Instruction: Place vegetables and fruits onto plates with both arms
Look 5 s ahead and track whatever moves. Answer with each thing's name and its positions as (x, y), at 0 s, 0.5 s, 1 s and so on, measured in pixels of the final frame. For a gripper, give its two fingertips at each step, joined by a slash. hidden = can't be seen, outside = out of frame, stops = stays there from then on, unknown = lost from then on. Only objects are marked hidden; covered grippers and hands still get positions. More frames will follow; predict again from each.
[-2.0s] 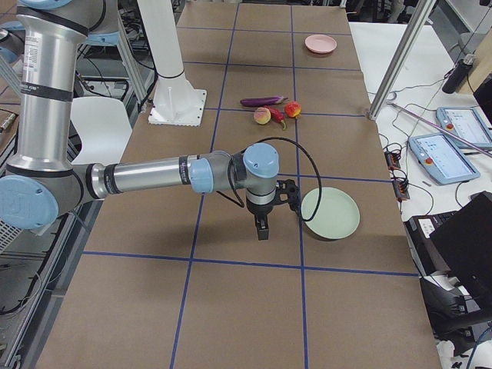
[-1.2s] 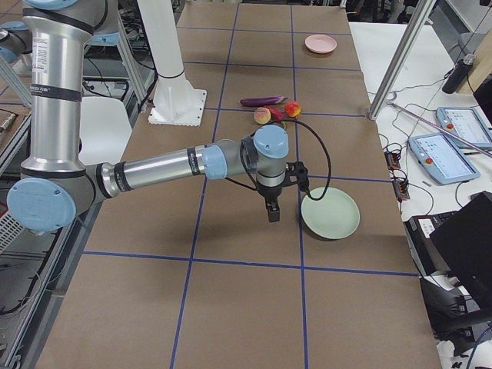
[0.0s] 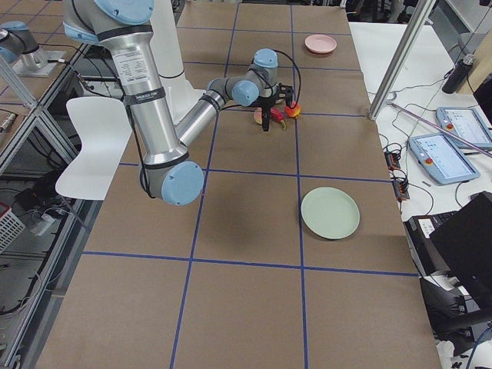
yellow-pink peach: (262, 116) (262, 116) (262, 116) (262, 116) (266, 117) (279, 120) (302, 138) (323, 174) (318, 187) (314, 201) (312, 205)
robot's right gripper: (267, 115)/(266, 131) (264, 103)/(262, 117) (264, 105)/(262, 118) (264, 108)/(262, 121) (266, 110)/(264, 122) (276, 110)/(275, 122) (304, 132)/(307, 145) (323, 165)/(329, 181) (321, 187)/(327, 205) (324, 182)/(330, 201) (321, 151)/(327, 169)

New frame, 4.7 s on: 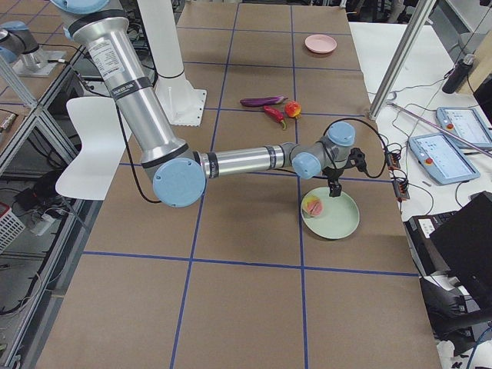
red-yellow pomegranate: (292, 109) (292, 109) (292, 109) (292, 109) (292, 109) (292, 109) (293, 109) (300, 110) (314, 123) (320, 153) (326, 183)
robot's right gripper: (325, 175)/(331, 194) (315, 137)/(321, 154) (298, 104)/(305, 120) (290, 91)/(295, 103) (290, 98)/(297, 107) (288, 102)/(295, 111) (288, 105)/(295, 113) (293, 103)/(299, 110) (315, 118)/(324, 126) (329, 162)/(343, 171) (328, 183)/(346, 195)

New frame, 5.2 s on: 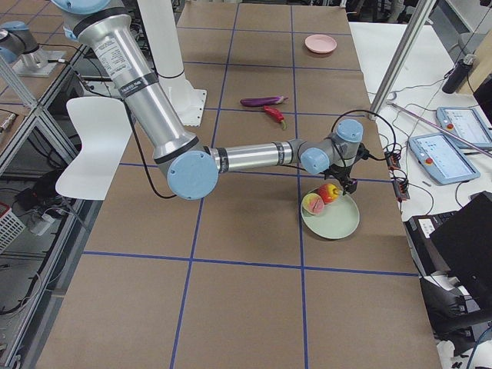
purple eggplant: (262, 101) (262, 101) (262, 101) (262, 101) (262, 101) (262, 101) (269, 95) (280, 86) (292, 77) (305, 62) (319, 45)
robot's left gripper: outside/(255, 0) outside outside/(282, 0) (289, 15)/(287, 21) (278, 52)/(277, 60) (265, 83)/(267, 92) (254, 97)/(255, 107) (258, 101)/(258, 106) (278, 86)/(278, 90) (301, 57)/(299, 61) (314, 42)/(312, 46)
robot's right gripper: (327, 179)/(344, 193) (327, 162)/(340, 179) (325, 170)/(335, 190) (297, 185)/(303, 209) (278, 204)/(285, 228) (276, 206)/(282, 231) stops

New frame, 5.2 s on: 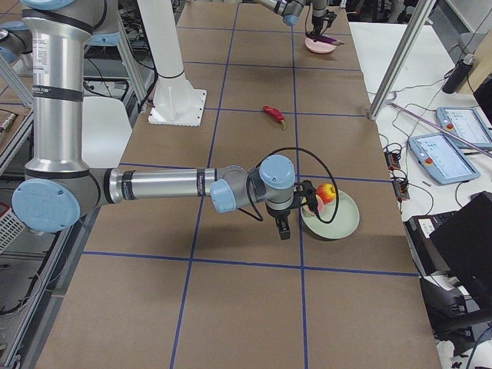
red chili pepper: (274, 115) (274, 115) (274, 115) (274, 115) (274, 115) (275, 115) (280, 109) (294, 91) (308, 64) (319, 39) (323, 28)
robot's left gripper: (316, 39)/(313, 43) (320, 31)/(315, 41) (318, 39)/(316, 48) (293, 80)/(292, 89) (280, 101)/(276, 110) (280, 110)/(275, 120) (282, 113)/(279, 118) (296, 97)/(295, 100) (314, 65)/(313, 67) (324, 39)/(322, 41) (325, 29)/(324, 32)
robot's right gripper: (277, 209)/(284, 234) (278, 208)/(284, 233) (278, 208)/(284, 233) (278, 209)/(284, 233) (278, 209)/(284, 233) (278, 208)/(285, 233) (279, 207)/(285, 232) (279, 207)/(285, 232) (276, 211)/(282, 235) (269, 215)/(273, 240) (267, 218)/(271, 243)

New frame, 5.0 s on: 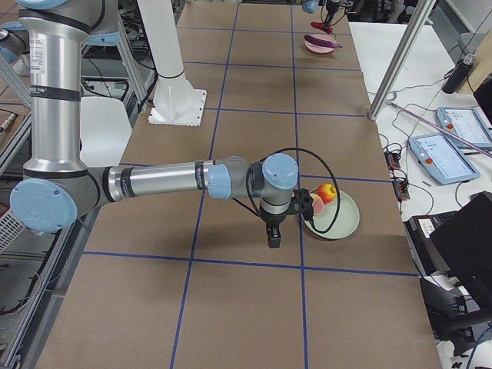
robot's left gripper: (325, 29)/(324, 32) (324, 31)/(322, 35) (327, 26)/(323, 35) (322, 20)/(318, 28) (303, 1)/(300, 7) outside outside outside stops

